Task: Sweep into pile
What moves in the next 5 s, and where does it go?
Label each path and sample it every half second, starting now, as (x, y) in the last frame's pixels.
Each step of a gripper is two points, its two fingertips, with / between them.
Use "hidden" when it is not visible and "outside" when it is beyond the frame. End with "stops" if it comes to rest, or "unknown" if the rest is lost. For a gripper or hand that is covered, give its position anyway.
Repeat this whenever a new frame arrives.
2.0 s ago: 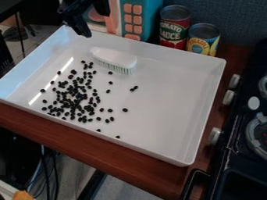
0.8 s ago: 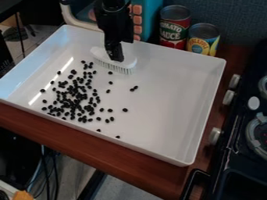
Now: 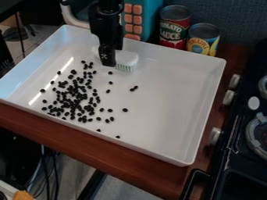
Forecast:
white scrub brush: (115, 58) (111, 57) (109, 58) (97, 65) (80, 76) (68, 84) (62, 94) (65, 97) (76, 101) (108, 82) (140, 62)
black beans: (76, 96) (76, 96) (76, 96) (74, 99) (71, 103) (63, 112) (61, 117) (61, 118) (63, 118) (62, 117) (61, 115)
white rectangular tray: (117, 90) (117, 90) (117, 90) (116, 91) (113, 93) (107, 99) (105, 102) stops
black robot gripper: (110, 66)/(118, 50) (107, 63)/(113, 49) (103, 64)/(111, 49) (90, 70)/(100, 55) (71, 81)/(83, 63) (59, 92)/(70, 73) (52, 102)/(64, 83) (54, 105)/(67, 86) (64, 110)/(78, 90) (97, 92)/(108, 71) (130, 74)/(138, 53)

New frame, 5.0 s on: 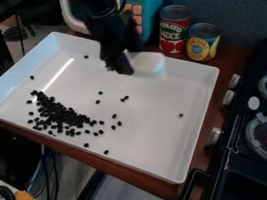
white scrub brush: (140, 62) (168, 77) (162, 77) (149, 81) (136, 82) (105, 89) (80, 93) (66, 93) (95, 73) (139, 97) (132, 105)
black beans: (61, 115) (60, 115) (59, 114) (59, 113) (58, 113) (57, 113) (56, 113) stops
white rectangular tray: (107, 101) (105, 101) (105, 101) (104, 100) (104, 100) (103, 99) stops
black robot gripper: (130, 74)/(138, 53) (156, 84)/(172, 66) (150, 81)/(167, 66) (137, 85)/(154, 70) (123, 88)/(142, 73) (92, 94)/(112, 79) (66, 99)/(88, 83) (50, 99)/(75, 83) (82, 82)/(103, 63) (125, 105)/(149, 87) (118, 110)/(144, 96)

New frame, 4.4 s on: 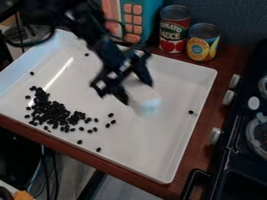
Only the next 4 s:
white scrub brush: (141, 96) (134, 103) (127, 111) (117, 110) (107, 103) (96, 97) (108, 86) (126, 75) (137, 68)
black robot gripper: (126, 104)/(151, 86) (120, 109)/(145, 94) (113, 114)/(139, 103) (104, 113)/(130, 103) (93, 106)/(119, 98) (83, 100)/(109, 92) (98, 92)/(119, 80) (119, 84)/(134, 67) (132, 78)/(143, 59)

